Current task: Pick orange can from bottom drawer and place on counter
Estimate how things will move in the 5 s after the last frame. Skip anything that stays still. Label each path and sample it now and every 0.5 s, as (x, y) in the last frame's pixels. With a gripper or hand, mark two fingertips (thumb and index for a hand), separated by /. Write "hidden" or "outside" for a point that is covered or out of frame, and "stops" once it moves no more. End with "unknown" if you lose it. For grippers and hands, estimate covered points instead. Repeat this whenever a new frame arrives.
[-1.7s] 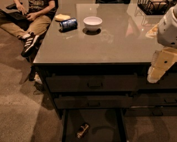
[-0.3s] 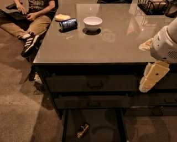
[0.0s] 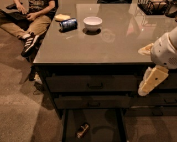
robot gripper: (139, 52)/(141, 94) (126, 68)/(128, 107) (116, 78)/(120, 115) (108, 84)/(113, 119) (100, 91)/(107, 123) (98, 98)/(105, 128) (94, 105)/(101, 134) (91, 110)/(97, 139) (91, 111)/(96, 140) (88, 115)/(94, 141) (84, 118)/(92, 141)
human hand on the left: (26, 12)/(23, 14) (27, 12)/(23, 13) (26, 12)/(21, 13) (23, 13)/(18, 14) (20, 13)/(15, 15) (20, 14)/(15, 16) (22, 13)/(18, 15) (24, 12)/(22, 13) (27, 13)/(24, 15) stops

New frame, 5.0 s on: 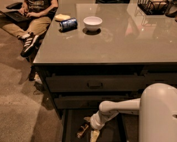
orange can: (83, 131) (83, 131) (83, 131) (83, 131) (83, 131) (83, 131) (83, 131) (82, 131) (82, 132) (84, 130) (88, 129)
robot gripper: (84, 118)/(92, 141) (84, 118)/(93, 141) (84, 117)/(93, 140) (84, 116)/(93, 139) (82, 117)/(92, 138) (80, 118)/(90, 138) (80, 119)/(90, 139) (80, 122)/(88, 139) (80, 126)/(84, 136) (82, 125)/(87, 134) (87, 123)/(91, 133)

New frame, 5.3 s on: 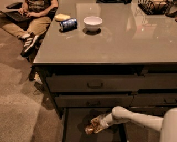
orange can: (92, 128) (93, 127) (97, 124) (101, 119) (103, 117) (108, 111) (114, 104) (117, 99) (121, 94) (125, 87) (130, 75)
robot gripper: (91, 122)/(95, 133) (92, 121)/(96, 132) (96, 118)/(99, 129) (101, 112)/(104, 124) (103, 110)/(105, 123) (107, 105)/(109, 118) (113, 97)/(115, 111) (116, 92)/(118, 107) (120, 87)/(121, 102) (124, 80)/(125, 95) (129, 67)/(130, 83)

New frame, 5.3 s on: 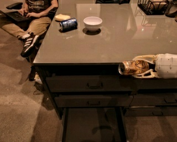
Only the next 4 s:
orange can: (134, 68) (139, 62) (146, 52) (143, 45) (138, 42) (136, 41) (136, 38) (136, 37) (135, 37)
robot gripper: (133, 59)/(133, 76) (138, 54)/(137, 70) (146, 44)/(145, 60) (143, 37)/(142, 52) (138, 35)/(138, 49) (136, 34)/(136, 47) (137, 31)/(136, 45) (145, 24)/(142, 47) (154, 17)/(148, 50)

